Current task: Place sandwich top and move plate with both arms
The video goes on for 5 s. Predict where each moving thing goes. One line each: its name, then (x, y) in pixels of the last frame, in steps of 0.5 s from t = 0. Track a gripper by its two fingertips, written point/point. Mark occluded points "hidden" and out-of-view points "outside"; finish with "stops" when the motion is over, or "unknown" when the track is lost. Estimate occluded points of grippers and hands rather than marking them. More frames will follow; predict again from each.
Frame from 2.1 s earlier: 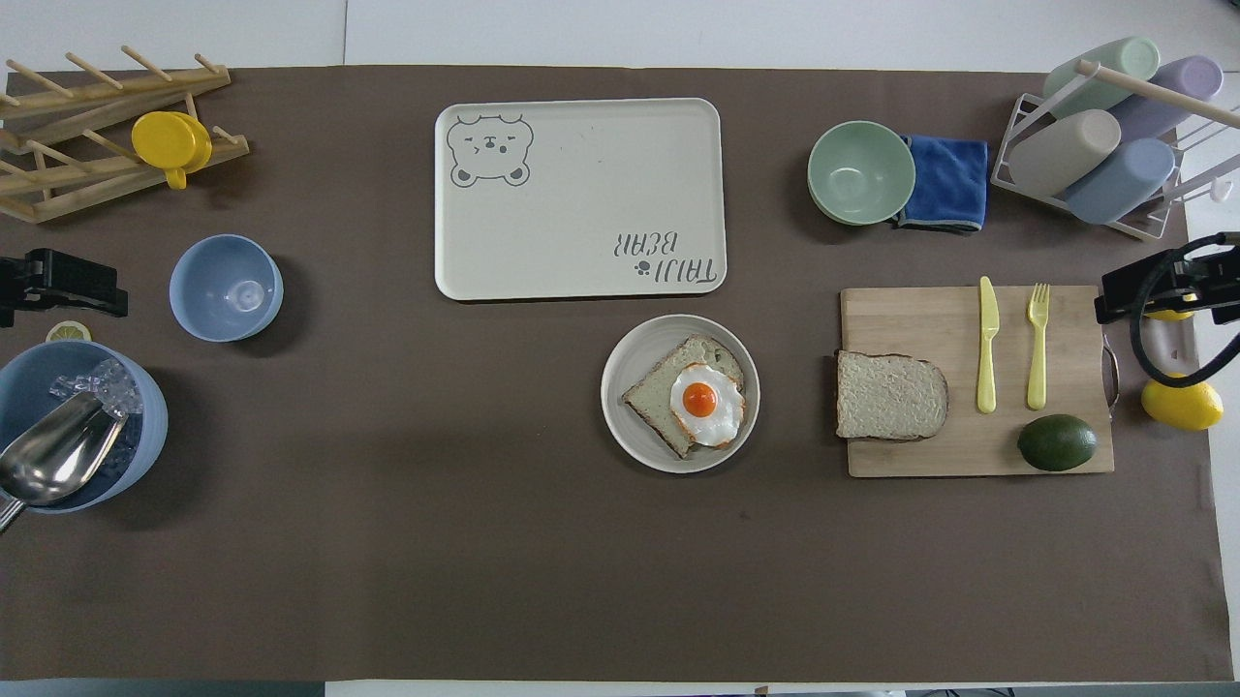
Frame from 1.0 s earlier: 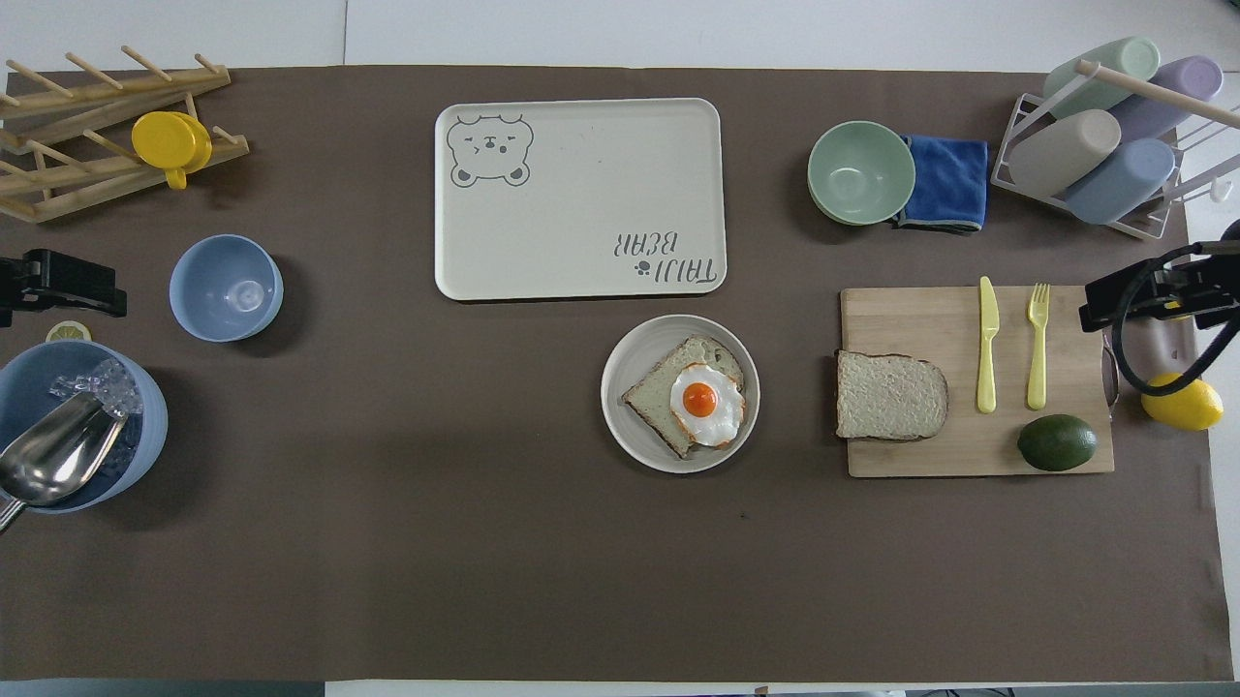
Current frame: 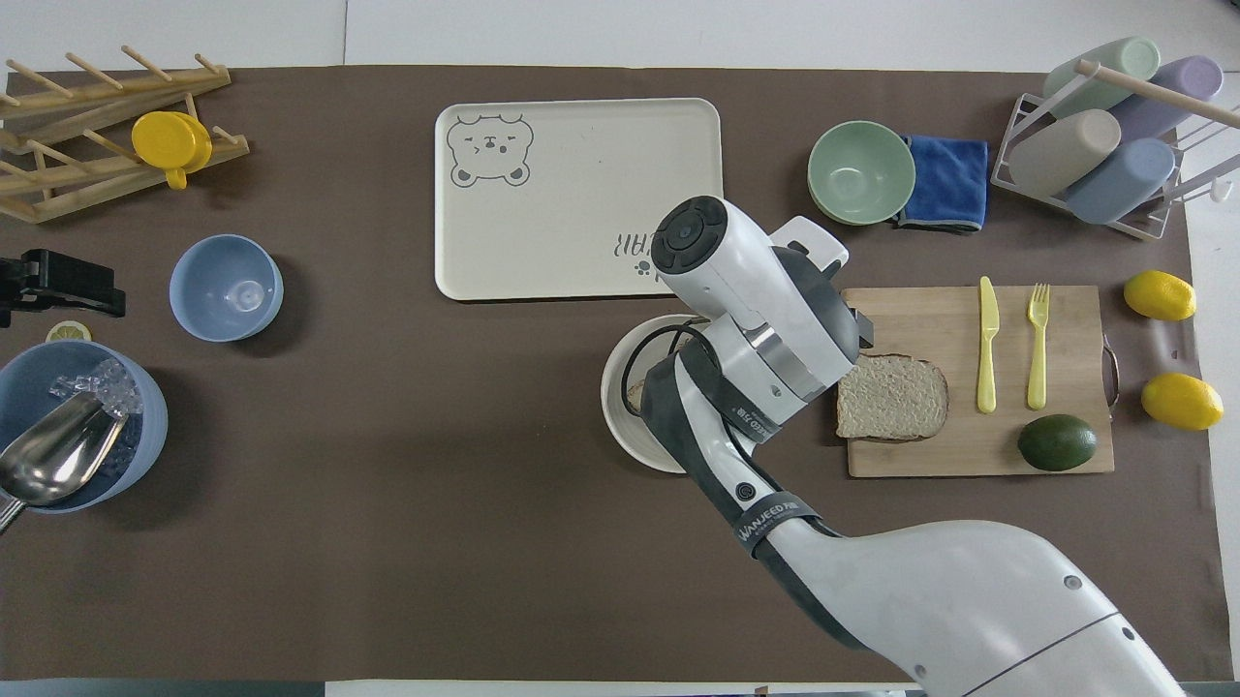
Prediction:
plain bread slice: (891, 395) (891, 395) (891, 395) (891, 395) (890, 394) (888, 393) (809, 387) (748, 392) (698, 401) stops
robot's left gripper: (109, 301)/(1, 312) (109, 303)/(1, 314) (110, 303)/(1, 314) (111, 304)/(2, 315) (111, 303)/(2, 314) (107, 298)/outside (124, 291)/(15, 300) (151, 302)/(44, 308) (148, 305)/(41, 311) (150, 311)/(45, 318) (184, 316)/(89, 326)
robot's right gripper: (849, 347)/(777, 352) (863, 361)/(793, 366) (872, 376)/(810, 381) (874, 389)/(823, 393) (864, 392)/(841, 394) (855, 381)/(844, 381) (784, 379)/(776, 380) (703, 400)/(695, 401) (681, 397)/(674, 398) (675, 397)/(657, 398) (682, 392)/(636, 394)

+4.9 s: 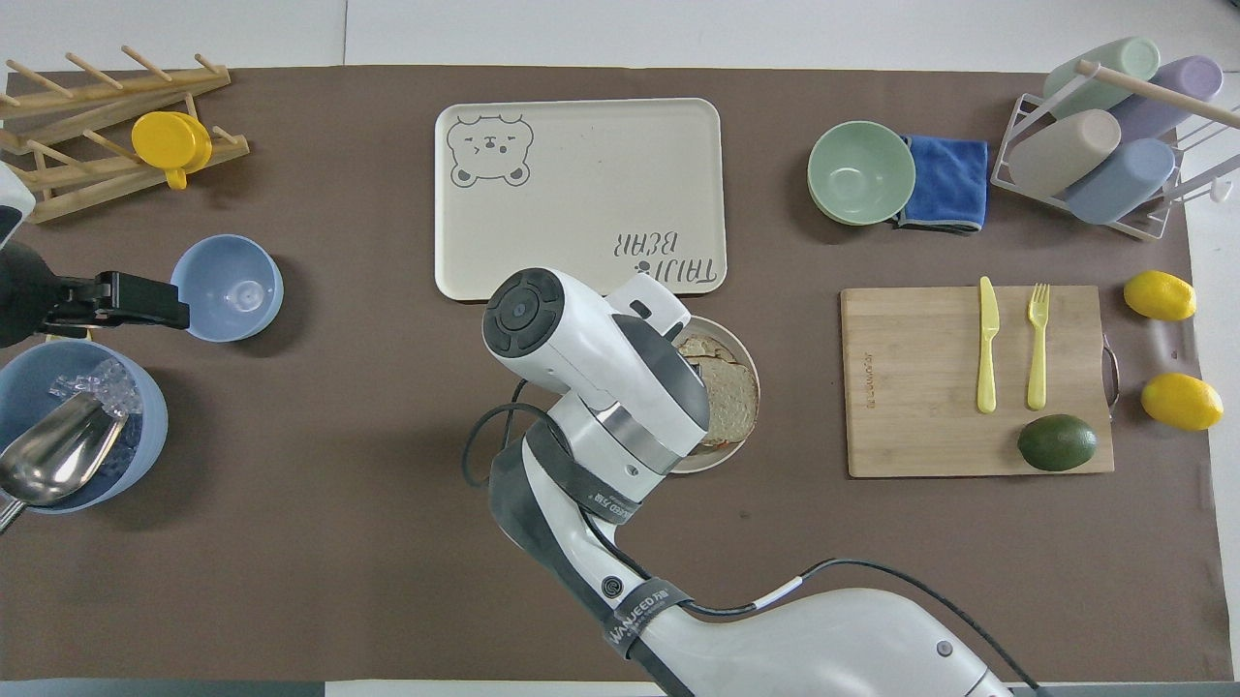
plain bread slice: (697, 399) (696, 399) (696, 399) (696, 399) (696, 399) (696, 399) (697, 399) (697, 397) (684, 385) (648, 332) (611, 250)
white plate with egg toast: (680, 393) (680, 393) (680, 393) (680, 393) (680, 393) (680, 393) (680, 393) (680, 391) (666, 381) (630, 334) (595, 255)
robot's left gripper: (177, 313)/(79, 323) (226, 319)/(141, 332) (393, 319)/(319, 336) (526, 338)/(457, 348) (598, 369)/(535, 378) (618, 377)/(562, 387) (623, 390)/(588, 396) (612, 394)/(608, 395) (600, 388)/(596, 389) (554, 347)/(551, 348) (520, 279)/(517, 281)
robot's right gripper: (682, 393)/(637, 395) (739, 339)/(679, 340) (1007, 289)/(908, 282) (1171, 329)/(1060, 322) (1218, 343)/(1105, 339) outside/(1182, 340) outside/(1164, 319) stops

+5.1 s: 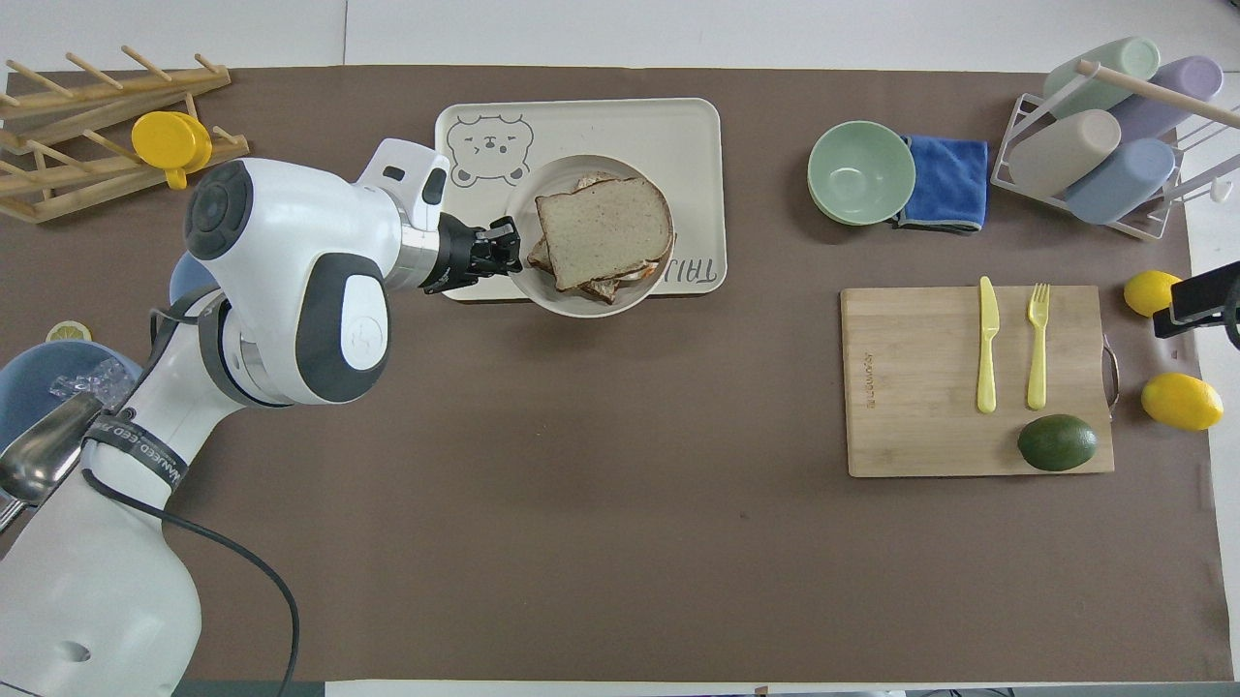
plain bread slice: (603, 230) (578, 182) (590, 172) (598, 182) stops
white plate with egg toast: (587, 236) (566, 191) (580, 181) (588, 189) stops
robot's left gripper: (514, 259)/(510, 261) (500, 213)/(497, 215) (510, 204)/(507, 206) (522, 216)/(519, 218) (535, 214)/(503, 237) (507, 214)/(451, 246) (406, 211)/(336, 237) (301, 205)/(222, 237) (206, 226)/(112, 254) (193, 283)/(92, 295) (210, 306)/(110, 315)
robot's right gripper: outside/(1162, 326) outside/(1165, 320) outside/(1166, 313) outside/(1169, 313) outside/(1166, 313) outside/(1164, 313) outside/(1164, 313) outside/(1164, 313) outside/(1164, 313) outside/(1162, 314) (1225, 318)/(1120, 314)

